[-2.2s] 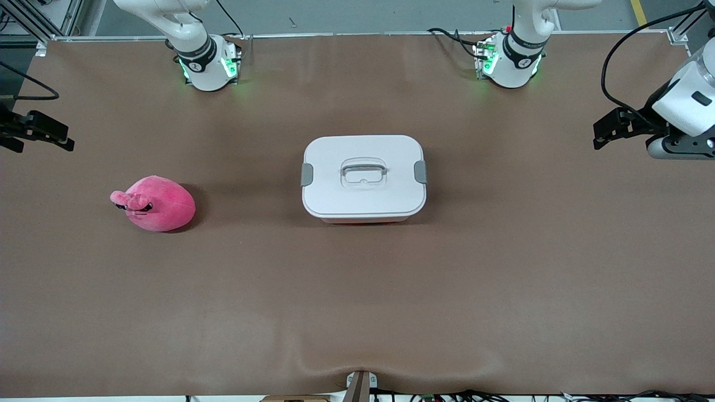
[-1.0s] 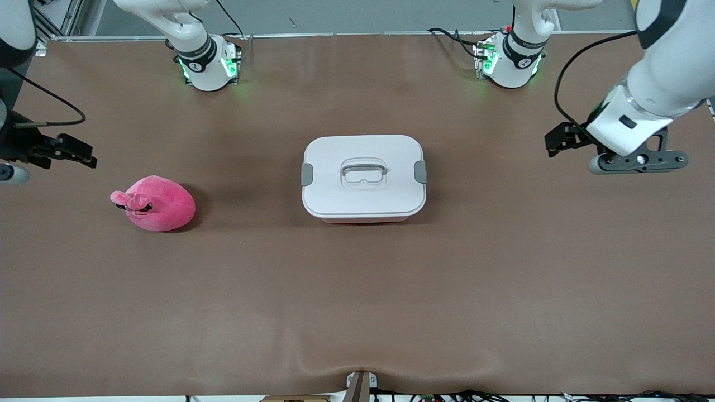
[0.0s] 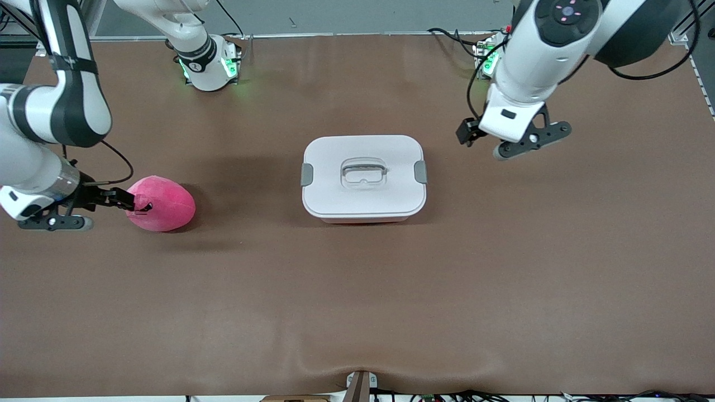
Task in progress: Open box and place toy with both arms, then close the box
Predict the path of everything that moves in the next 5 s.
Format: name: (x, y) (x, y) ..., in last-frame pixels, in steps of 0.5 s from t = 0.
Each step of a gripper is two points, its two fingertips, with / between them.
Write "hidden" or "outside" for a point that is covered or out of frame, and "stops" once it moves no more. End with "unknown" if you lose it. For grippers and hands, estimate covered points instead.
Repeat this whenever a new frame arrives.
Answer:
pink plush toy: (156, 203) (156, 203) (156, 203) (152, 198) (148, 192) (141, 180) (137, 176) (138, 178) (141, 179) (152, 175) (167, 169)
robot's left gripper: (469, 143)/(508, 129) (433, 138)/(466, 118) (408, 142)/(433, 118) (387, 145)/(405, 119) (370, 153)/(382, 125) (365, 166)/(367, 139) (369, 177)/(366, 152) (362, 177)/(360, 159) (360, 172)/(360, 166) stops
robot's right gripper: (94, 207)/(130, 207) (113, 202)/(142, 201) (120, 202)/(144, 200) (136, 202)/(138, 202) (120, 190)/(121, 190) (105, 166)/(107, 166) (101, 160)/(103, 160) (103, 161)/(105, 161) (107, 162)/(109, 162) (112, 166)/(113, 165) (122, 153)/(124, 153)

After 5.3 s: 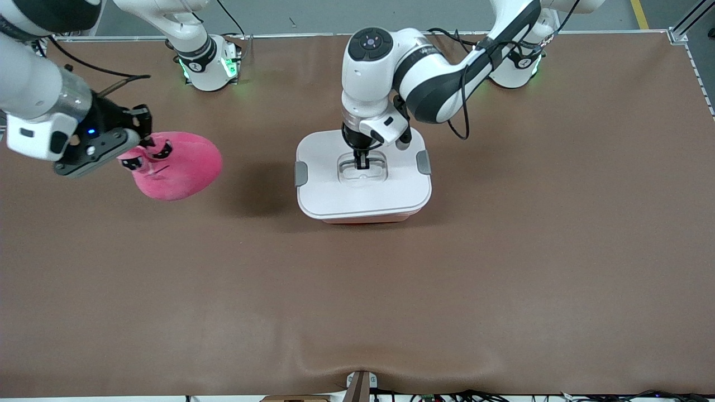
pink plush toy: (175, 165) (230, 162) (283, 160) (304, 163) (326, 167) (332, 170) (336, 174) (378, 182) (378, 182) (378, 182) hidden
white lid with grey handle: (363, 173) (391, 178) (419, 184) (458, 203) (497, 221) (502, 225) (501, 225) (499, 226) (469, 216) (410, 197) (378, 186)
robot's left gripper: (358, 166)/(358, 164) (372, 160)/(372, 157) (416, 179)/(416, 176) (468, 205)/(468, 202) (503, 221)/(503, 218) (511, 225)/(511, 222) (505, 224)/(505, 221) (506, 225)/(506, 222) (473, 216)/(473, 213) (408, 193)/(408, 190) (368, 176)/(368, 173)
robot's right gripper: (149, 144)/(151, 143) (203, 140)/(205, 139) (268, 132)/(269, 131) (323, 124)/(323, 122) (324, 135)/(324, 133) (320, 145)/(320, 144) (318, 150)/(316, 145) (308, 166)/(302, 137) (233, 162)/(248, 127) (149, 178)/(182, 150) (82, 179)/(125, 167)

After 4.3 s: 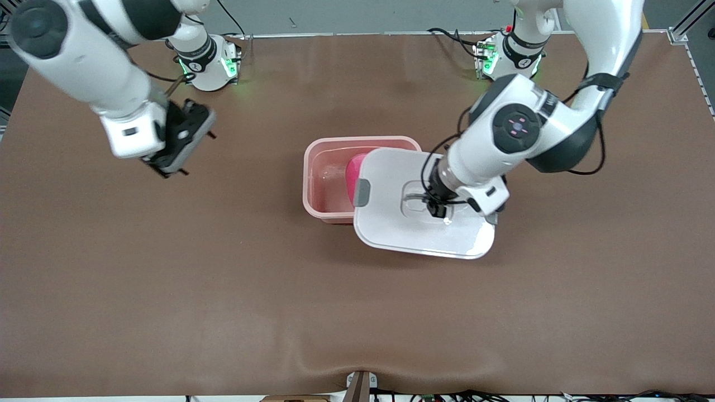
white lid with grey handle: (426, 203) (386, 188) (366, 184) (366, 182) (365, 180) stops
robot's left gripper: (425, 200)/(425, 197) (382, 182)/(381, 180) (361, 178)/(361, 176) (361, 178)/(360, 176) (359, 174)/(359, 172) (359, 171)/(359, 169) (359, 168)/(359, 166) (360, 171)/(360, 168) (361, 177)/(362, 164) (387, 203)/(393, 171) (433, 223)/(445, 192)
robot's right gripper: (184, 171)/(210, 138) (110, 180)/(150, 162) (49, 175)/(92, 170) (53, 167)/(93, 169) (49, 166)/(90, 169) (43, 165)/(85, 168) (48, 163)/(91, 165) (55, 163)/(97, 164) (57, 165)/(100, 165) (52, 166)/(95, 166) (49, 166)/(92, 165)

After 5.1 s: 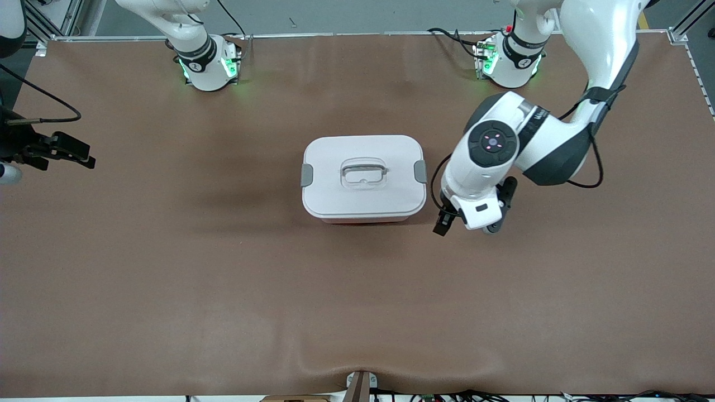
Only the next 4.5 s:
robot's left gripper: (440, 226)/(454, 194) (489, 218)/(512, 188) (532, 198)/(566, 174) (580, 153)/(627, 139) (613, 126)/(664, 120) (605, 123)/(654, 119) (614, 127)/(661, 123) (598, 129)/(644, 128) (583, 126)/(630, 128) (586, 124)/(633, 127)

